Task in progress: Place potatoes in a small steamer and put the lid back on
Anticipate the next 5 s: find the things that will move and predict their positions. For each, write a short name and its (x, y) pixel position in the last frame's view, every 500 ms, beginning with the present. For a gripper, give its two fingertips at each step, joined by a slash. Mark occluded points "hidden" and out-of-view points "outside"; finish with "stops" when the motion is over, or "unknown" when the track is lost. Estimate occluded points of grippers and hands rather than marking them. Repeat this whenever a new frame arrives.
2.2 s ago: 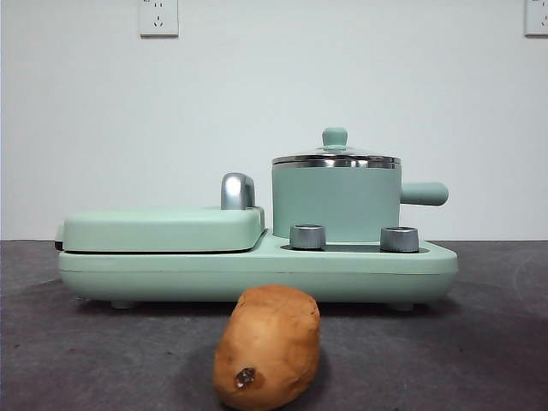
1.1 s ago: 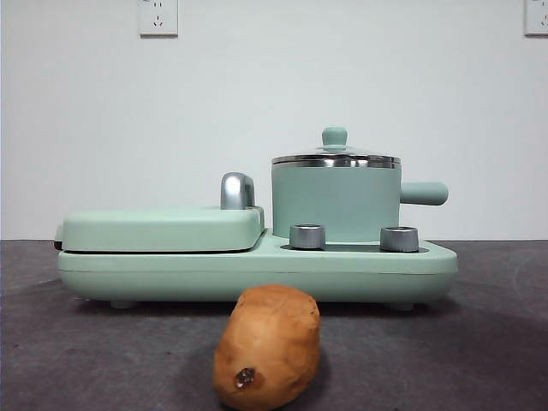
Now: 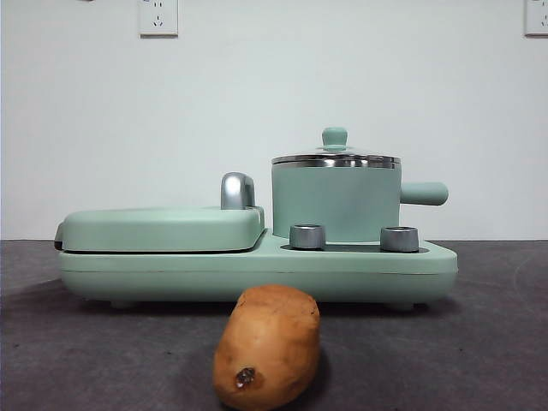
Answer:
glass lid with green knob: (336, 151) (336, 151) (336, 151) (336, 151) (336, 151) (336, 151) (336, 151) (338, 145) (314, 85) (240, 14) (204, 0)
left gripper: outside outside (193, 1)/(241, 0) (267, 31)/(317, 0) (297, 100)/(354, 60) (307, 139)/(365, 122) (311, 151)/(357, 145) (327, 138)/(351, 138) (302, 71)/(328, 70) (247, 5)/(277, 2) outside
right gripper: outside outside outside outside outside outside outside outside outside (351, 64)/(446, 132) (254, 218)/(384, 267)

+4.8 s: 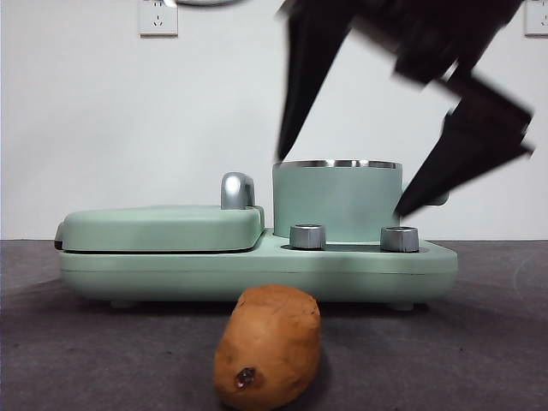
brown potato: (267, 348) (266, 348) (262, 347) (271, 309) (315, 141) (327, 131) hidden hidden hidden hidden hidden
glass lid with green knob: (204, 0) hidden hidden (78, 7) (62, 28) (72, 34) (78, 33) (94, 23) (163, 63) (233, 132) (300, 124)
left gripper: outside outside outside outside (31, 3)/(75, 0) (44, 6)/(87, 2) (51, 5)/(93, 2) (75, 0)/(116, 0) (150, 45)/(187, 41) (222, 117)/(250, 115) (288, 111)/(313, 107)
right gripper: (279, 160)/(397, 215) (220, 296)/(358, 336) (202, 331)/(314, 360) (228, 296)/(315, 317) (283, 130)/(343, 151) (304, 124)/(347, 136) (314, 161)/(351, 169) (305, 145)/(368, 161) (338, 74)/(405, 87) (462, 35)/(544, 45) outside

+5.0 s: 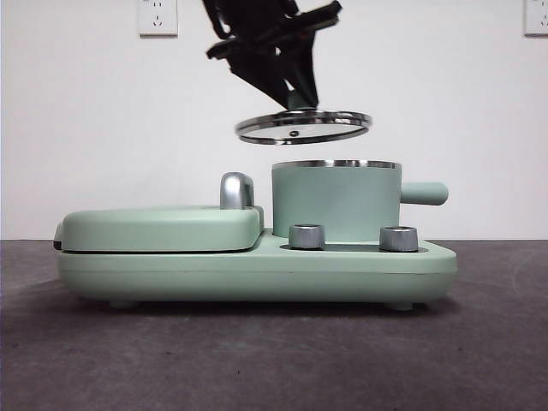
glass lid with green knob: (303, 123) (337, 138) (341, 149) (338, 151) stops
left gripper: (290, 110)/(316, 107) (325, 129)/(350, 126) (330, 142)/(354, 141) (326, 144)/(351, 142) (325, 143)/(350, 141) (326, 141)/(350, 139) (324, 140)/(349, 139) (327, 144)/(351, 143) (325, 145)/(349, 143) (325, 145)/(350, 144) (314, 147)/(356, 147)

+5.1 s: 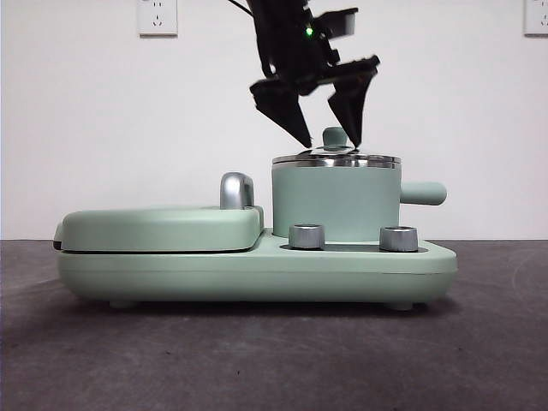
left gripper: (310, 148)/(358, 148) (201, 56)/(258, 31) (55, 98)/(88, 79) outside outside outside outside outside outside outside outside

